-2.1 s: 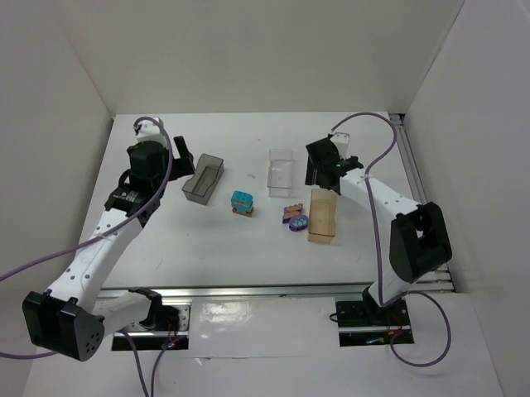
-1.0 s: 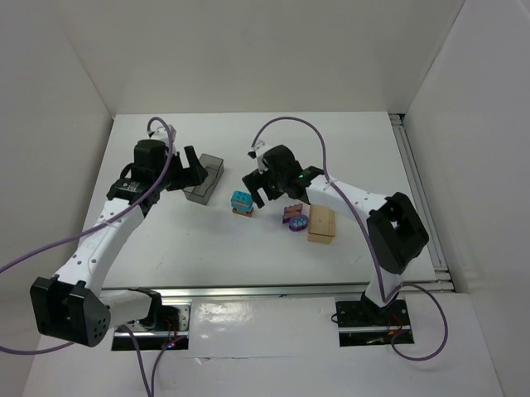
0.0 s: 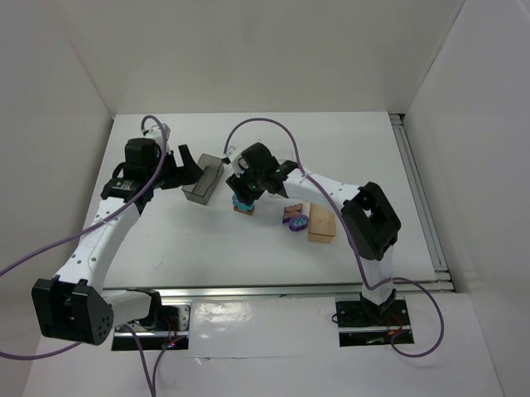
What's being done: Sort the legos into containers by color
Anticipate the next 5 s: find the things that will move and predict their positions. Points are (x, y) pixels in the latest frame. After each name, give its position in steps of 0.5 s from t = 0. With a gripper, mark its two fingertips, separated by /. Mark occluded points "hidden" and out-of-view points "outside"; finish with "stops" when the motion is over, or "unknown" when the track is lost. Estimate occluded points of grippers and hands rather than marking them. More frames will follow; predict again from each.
teal rounded lego with printed face: (243, 197) (243, 197) (237, 194) (257, 194) (259, 198) (258, 195) (260, 191) (264, 178) (271, 152) (281, 175) (277, 182)
long teal lego brick: (243, 203) (243, 203) (237, 201) (252, 203) (254, 206) (253, 205) (255, 201) (249, 192) (233, 176) (215, 167) (229, 164)
small teal lego brick: (243, 207) (243, 207) (236, 205) (249, 208) (249, 213) (248, 211) (250, 208) (245, 199) (230, 182) (215, 173) (228, 171)
brown lego plate: (243, 210) (243, 210) (236, 208) (246, 212) (245, 218) (244, 215) (246, 213) (241, 204) (227, 187) (212, 179) (226, 177)
brown lego plate: (243, 213) (243, 212) (235, 210) (245, 214) (243, 220) (243, 218) (244, 215) (240, 206) (226, 190) (211, 181) (226, 180)
robot's left gripper: (174, 176)/(199, 172) (174, 176)/(199, 172) (189, 175)/(210, 173) (224, 173)/(230, 185) (245, 186)/(248, 200) (253, 196)/(254, 204) (253, 200)/(253, 200) (246, 190)/(247, 192) (223, 176)/(227, 176) (205, 169)/(209, 168) (222, 167)/(224, 166)
robot's right gripper: (239, 201)/(248, 190) (240, 201)/(249, 190) (236, 196)/(242, 189) (260, 193)/(264, 188) (260, 199)/(262, 195) (259, 194)/(261, 191) (261, 192)/(263, 188) (270, 177)/(276, 174) (271, 151)/(281, 151) (274, 168)/(295, 166) (264, 163)/(286, 159)

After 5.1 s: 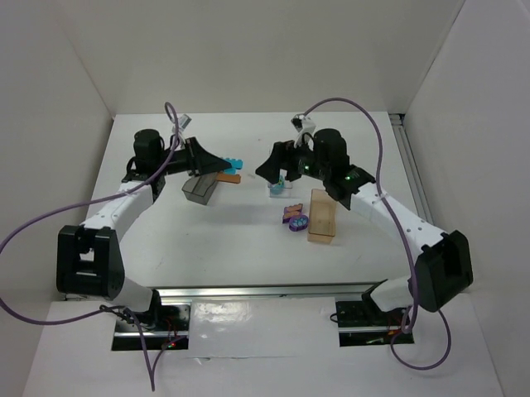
long teal lego brick: (232, 163) (234, 165) (234, 165) (232, 161) (223, 157) (252, 160) (275, 163) (279, 165) stops
small teal lego brick: (230, 170) (231, 173) (232, 175) (241, 177) (266, 178) (306, 167) hidden (291, 181) (283, 191) (273, 203) (274, 201)
brown lego plate: (229, 176) (229, 179) (230, 180) (239, 183) (265, 183) (306, 172) (325, 168) (300, 181) (280, 198) (271, 210) (272, 207)
brown lego plate: (229, 179) (229, 182) (229, 183) (238, 185) (264, 186) (305, 174) (325, 171) (299, 183) (279, 201) (271, 213) (272, 211)
robot's left gripper: (227, 167)/(228, 166) (230, 168)/(230, 167) (230, 169)/(230, 169) (229, 163)/(229, 162) (211, 160)/(214, 158) (244, 162)/(247, 161) (276, 156)/(287, 154) (268, 159)/(286, 158) (260, 172)/(261, 178) (279, 189)/(272, 198) (282, 196)/(278, 203)
robot's right gripper: (257, 170)/(276, 164) (240, 182)/(249, 177) (230, 187)/(233, 185) (240, 195)/(246, 192) (264, 195)/(273, 193) (304, 180)/(315, 180) (325, 178)/(337, 180) (308, 185)/(320, 184) (276, 214)/(280, 209) stops

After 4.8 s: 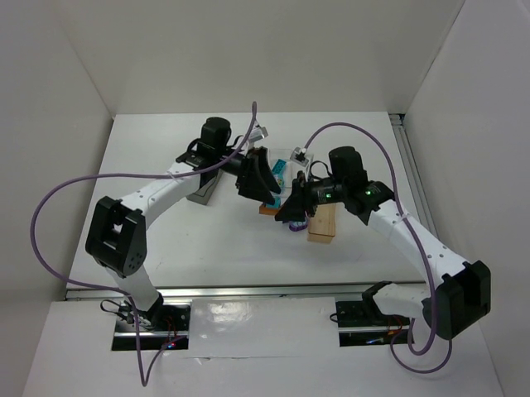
small teal lego brick: (273, 203) (275, 200) (276, 198) hidden hidden hidden (284, 176) stops
brown lego plate: (272, 208) (272, 207) (272, 205) (295, 196) (316, 184) (298, 182) (281, 182) (275, 185) stops
brown lego plate: (272, 212) (272, 210) (272, 209) (295, 198) (316, 187) (299, 185) (282, 186) (277, 188) stops
robot's left gripper: (281, 192)/(275, 200) (282, 200)/(279, 206) (281, 201)/(280, 204) (275, 184)/(275, 186) (286, 159)/(292, 158) (272, 168)/(288, 168) (252, 183)/(253, 183) (268, 197)/(266, 193) (268, 196)/(265, 193) (271, 190)/(266, 190) (271, 189)/(269, 191)
robot's right gripper: (275, 216)/(279, 211) (275, 214)/(279, 209) (276, 213)/(281, 208) (291, 217)/(299, 214) (318, 193)/(329, 193) (316, 191)/(327, 191) (282, 193)/(287, 190) (277, 197)/(281, 193) (277, 194)/(282, 191) (277, 198)/(281, 195) (276, 199)/(280, 196)

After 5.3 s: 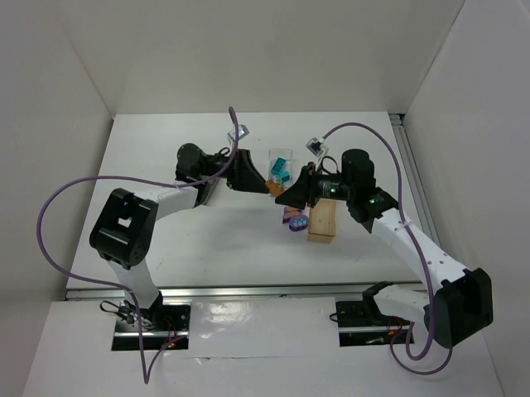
brown lego plate: (274, 188) (273, 186) (272, 187) (273, 187) (275, 181) (280, 180) (287, 187) (311, 198) (324, 209) hidden hidden
brown lego plate: (277, 191) (276, 190) (276, 193) (277, 195) (295, 183) (321, 188) (323, 213) (317, 220) stops
robot's left gripper: (271, 189)/(269, 190) (270, 187)/(268, 189) (269, 190)/(267, 192) (269, 190)/(267, 191) (263, 185)/(261, 187) (267, 166)/(271, 168) (276, 186)/(281, 187) (304, 193)/(310, 195) (306, 195)/(328, 203) (246, 184)/(262, 185) (236, 190)/(252, 190)
robot's right gripper: (276, 198)/(280, 195) (272, 196)/(283, 189) (271, 194)/(277, 189) (272, 192)/(275, 189) (284, 184)/(286, 183) (325, 184)/(334, 188) (319, 206)/(338, 211) (336, 187)/(360, 197) (349, 188)/(375, 201) (296, 208)/(310, 208) (299, 220)/(304, 220)

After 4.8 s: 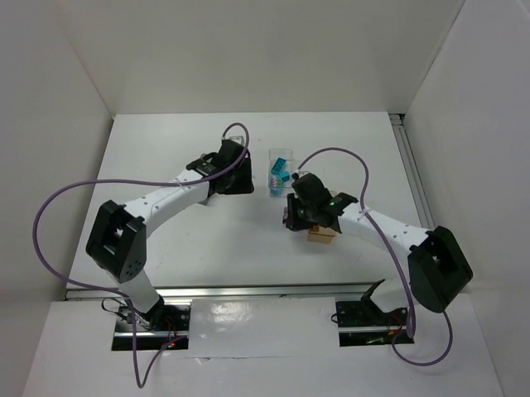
brown lego plate: (315, 222) (322, 225) (332, 225) (330, 224) (330, 224) (330, 224) hidden hidden hidden hidden (332, 227)
purple lego with orange pattern: hidden (296, 208) (296, 208) hidden hidden hidden (280, 204) (279, 205) hidden (262, 187) (237, 173)
purple lego with orange pattern: (289, 215) (289, 215) (289, 215) (289, 215) (286, 216) (282, 215) (279, 213) (276, 214) (274, 216) (257, 200) (234, 187)
purple rounded lego with blue flower: hidden (298, 222) (298, 222) (298, 222) (295, 222) (294, 222) hidden hidden hidden (268, 202) (247, 187)
amber plastic container: (322, 216) (328, 217) (334, 218) stops
robot's left gripper: (234, 189)/(250, 188) (239, 190)/(255, 190) (240, 191)/(257, 190) (241, 192)/(257, 191) (239, 193)/(257, 192) (246, 200)/(264, 201) (259, 211)/(271, 211) (269, 210)/(278, 209) (277, 211)/(280, 210) (258, 195)/(261, 194) (234, 181)/(237, 179)
robot's right gripper: (288, 225)/(293, 224) (304, 221)/(313, 222) (290, 220)/(315, 219) (288, 221)/(308, 219) (285, 225)/(306, 222) (286, 222)/(305, 218) (283, 221)/(301, 214) (279, 223)/(297, 215) (278, 225)/(295, 216) (275, 220)/(298, 210) (249, 204)/(265, 198)

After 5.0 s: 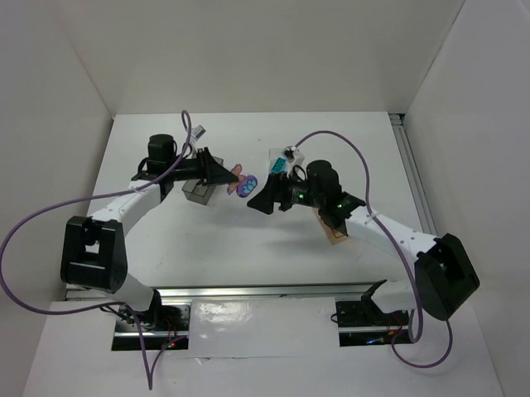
purple lego with orange pattern: (236, 172) (228, 170) (215, 169) (194, 167) (203, 178) (200, 189) stops
purple lego with orange pattern: (233, 186) (225, 184) (220, 182) (216, 178) (233, 182) (240, 193) (238, 201) (238, 202) (222, 189) (203, 176) (205, 181)
purple rounded lego with blue flower: (246, 186) (239, 184) (232, 182) (226, 178) (241, 183) (249, 193) (250, 197) (252, 196) (263, 194) (274, 194) (262, 194)
robot's left gripper: (234, 180)/(236, 179) (224, 178)/(226, 177) (214, 179)/(216, 177) (191, 178)/(195, 175) (194, 179)/(212, 171) (218, 171)/(230, 168) (244, 194)/(245, 198) (245, 195)/(245, 196) (222, 169)/(225, 169) (198, 171)/(205, 169) (186, 168)/(208, 160)
robot's right gripper: (248, 202)/(264, 196) (239, 187)/(248, 187) (231, 178)/(235, 179) (225, 174)/(232, 173) (242, 179)/(250, 178) (249, 188)/(256, 186) (248, 193)/(252, 190) (253, 193)/(256, 190) (267, 182)/(272, 180) (274, 188)/(281, 187) (253, 188)/(260, 186)

